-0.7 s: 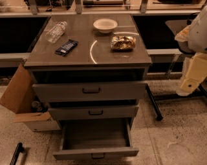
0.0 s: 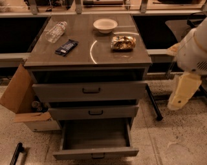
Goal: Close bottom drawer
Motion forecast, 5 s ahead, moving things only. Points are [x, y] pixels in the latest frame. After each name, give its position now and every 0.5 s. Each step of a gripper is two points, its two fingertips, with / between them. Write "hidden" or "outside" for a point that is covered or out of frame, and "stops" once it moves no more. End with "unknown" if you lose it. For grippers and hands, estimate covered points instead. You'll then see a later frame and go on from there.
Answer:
robot gripper with yellow fingers: [167, 52]/[171, 108] [155, 72]/[160, 126] [146, 88]/[152, 140] [138, 103]/[146, 152] [131, 115]/[142, 158] [126, 125]/[137, 162] [120, 136]/[133, 164] [124, 145]/[136, 164] [128, 153]/[139, 164] [131, 162]/[142, 164] [133, 164]/[142, 164]

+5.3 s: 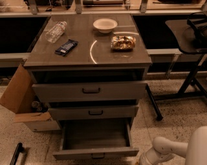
gray drawer with black handle: [96, 138] [96, 138] [96, 137] [96, 136] [96, 133] [96, 129] [96, 125] [96, 123] [95, 120] [95, 119] [95, 118]
robot gripper with yellow fingers: [134, 164]/[142, 164] [131, 164]/[138, 164] [127, 160]/[133, 164] [124, 156]/[130, 161] [123, 152]/[127, 157] [121, 148]/[125, 152] [120, 144]/[123, 149] [120, 139]/[123, 143] [119, 134]/[123, 139] [119, 131]/[123, 136] [119, 130]/[123, 134]

